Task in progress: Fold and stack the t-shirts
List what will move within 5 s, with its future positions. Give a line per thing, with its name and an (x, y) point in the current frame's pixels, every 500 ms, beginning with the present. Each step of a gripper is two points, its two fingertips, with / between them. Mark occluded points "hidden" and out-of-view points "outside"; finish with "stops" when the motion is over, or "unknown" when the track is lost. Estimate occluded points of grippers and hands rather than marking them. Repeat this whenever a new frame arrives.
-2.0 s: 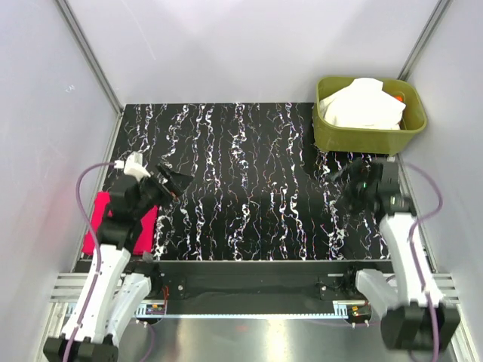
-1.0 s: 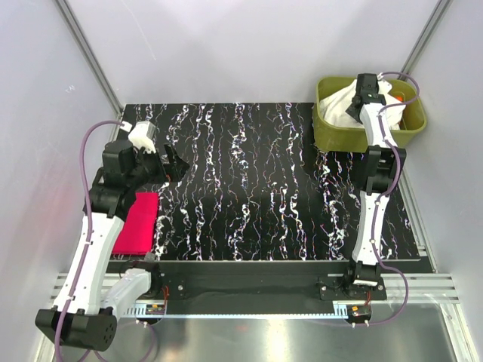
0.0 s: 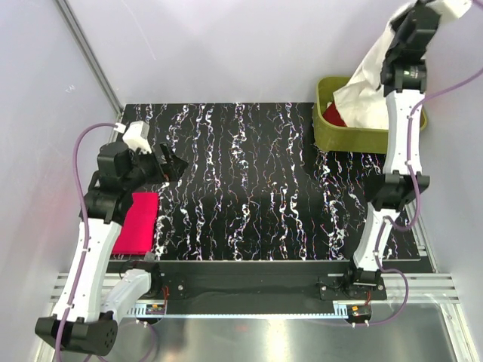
white t-shirt with black print: (375, 87) (350, 79) (249, 133) (230, 160) (225, 167) (223, 167) (221, 168) (224, 164) (216, 149) (175, 161) (189, 183)
robot's left gripper: (162, 165)/(186, 163) (158, 180)/(182, 177) (154, 187)/(177, 183) (184, 192)/(203, 186) (175, 197)/(192, 189) (173, 200)/(188, 192) (182, 194)/(182, 194) (167, 158)/(167, 158) (140, 104)/(140, 104) (76, 82)/(76, 82) (126, 62)/(126, 62)
robot's right gripper: (413, 4)/(413, 4) outside (264, 66)/(275, 79) (268, 188)/(277, 193) (247, 185)/(262, 193) (239, 203)/(251, 208) (243, 206)/(243, 206) (252, 162)/(252, 162) (276, 111)/(276, 111) (278, 100)/(278, 100) (264, 138)/(264, 138)

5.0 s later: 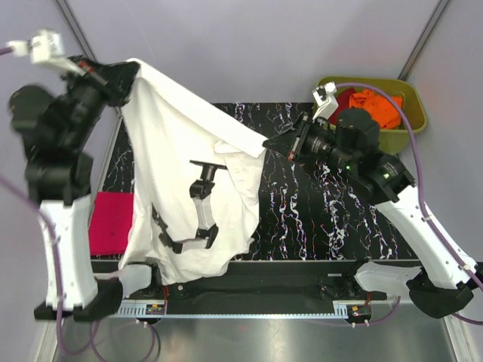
white t-shirt with black print: (190, 185) (228, 176) (231, 185) (231, 186) (231, 185) (234, 178) (231, 174) (231, 174) (231, 174) (248, 179) (248, 179)
robot's left gripper: (133, 60)/(133, 60) (223, 65)/(225, 65) (203, 116)/(222, 112) (188, 196)/(209, 192) (191, 215)/(208, 208) (183, 188)/(199, 181) (171, 158)/(192, 154) (156, 192)/(178, 187) (155, 208)/(175, 199) (157, 212)/(177, 203) (171, 226)/(187, 216)
robot's right gripper: (265, 141)/(265, 141) (296, 142)/(296, 142) (303, 165)/(320, 170) (292, 177)/(309, 182) (296, 184)/(305, 186) (305, 201)/(305, 202) (294, 199)/(311, 204) (273, 185)/(284, 189) (290, 193)/(300, 197) (319, 189)/(333, 194) (291, 191)/(302, 195)

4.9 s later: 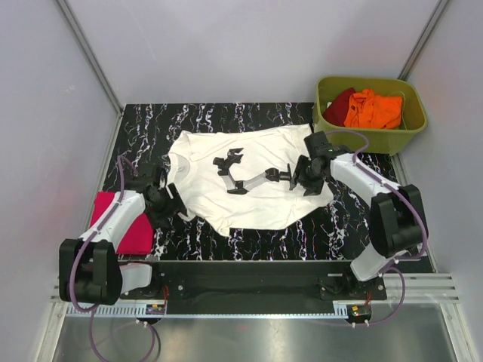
white t-shirt with black print: (248, 179) (248, 179) (248, 179) (248, 179) (248, 179) (248, 175) (256, 171) (259, 170) stops
robot's left gripper: (168, 226)/(186, 215) (176, 224)/(188, 215) (175, 225)/(189, 216) (174, 227)/(190, 216) (186, 218)/(188, 216) (182, 176)/(182, 176) (207, 153)/(223, 151) (199, 194)/(213, 188) (232, 187)/(232, 187) (222, 166)/(233, 163) (225, 186)/(231, 184)
robot's right gripper: (290, 188)/(304, 194) (297, 196)/(302, 198) (299, 200)/(302, 201) (308, 196)/(308, 196) (310, 189)/(310, 189) (312, 193)/(312, 193) stops

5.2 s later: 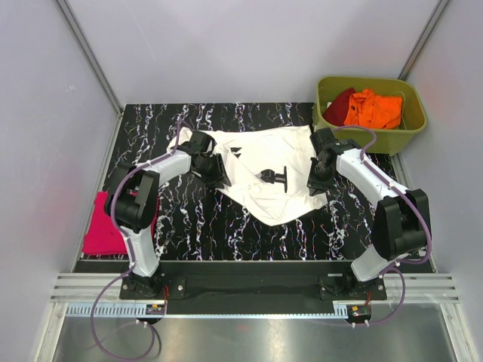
white t-shirt with black print: (259, 167) (259, 167) (259, 167) (238, 124) (221, 91) (220, 82) (222, 65) (220, 94) (222, 105) (226, 90) (231, 75)
robot's left gripper: (225, 187)/(231, 184) (230, 187)/(233, 185) (225, 157)/(225, 157) (184, 72)/(184, 72) outside outside outside (141, 55)/(141, 55) (156, 148)/(156, 148) (151, 140)/(151, 140) (150, 13)/(150, 13)
robot's right gripper: (311, 194)/(311, 194) (311, 194)/(311, 194) (311, 183)/(311, 183) (320, 118)/(320, 118) (342, 49)/(342, 49) (327, 1)/(327, 1) outside (321, 74)/(321, 74) (312, 162)/(312, 162) (311, 157)/(311, 157) (318, 33)/(318, 33)

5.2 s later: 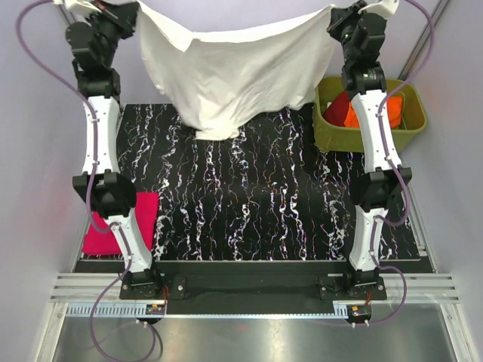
white t-shirt with black print: (232, 69) (212, 72) (224, 131) (233, 162) (232, 177) (238, 186) (241, 189) (241, 189) (241, 188) (238, 184) (236, 177)
robot's left gripper: outside outside (163, 129)/(163, 129) (198, 205)/(198, 205) (197, 254)/(197, 254) (194, 262)/(194, 262) (174, 194)/(192, 185) (164, 163)/(175, 157) (174, 161)/(186, 155) (173, 148)/(182, 140) (177, 135)/(186, 128)
robot's right gripper: (335, 8)/(335, 8) (348, 4)/(348, 4) (314, 139)/(314, 139) (321, 190)/(321, 190) (330, 197)/(330, 197) (345, 215)/(345, 215) (332, 181)/(345, 188) (286, 127)/(298, 132) (283, 135)/(295, 138) (275, 128)/(286, 131) (269, 123)/(283, 127)

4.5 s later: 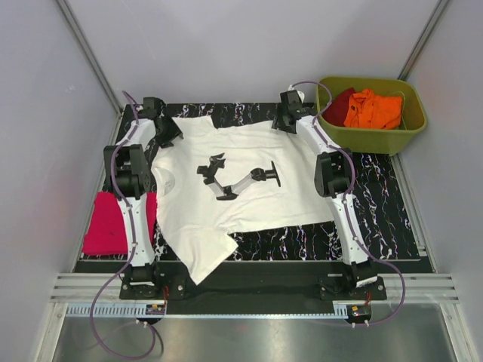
robot's left gripper: (173, 146)/(182, 138) (177, 137)/(186, 129) (171, 127)/(185, 119) (162, 193)/(174, 187) (152, 218)/(160, 212) (155, 225)/(161, 220) (156, 224)/(161, 219) (150, 227)/(163, 215) (166, 240)/(173, 233) (165, 244)/(170, 239) (168, 238)/(168, 238)
robot's right gripper: (274, 127)/(286, 130) (269, 122)/(283, 126) (273, 113)/(289, 118) (291, 149)/(304, 154) (322, 197)/(329, 200) (324, 196)/(331, 200) (324, 197)/(331, 201) (323, 197)/(331, 203) (323, 199)/(331, 205) (324, 201)/(332, 207) (330, 204)/(337, 211)

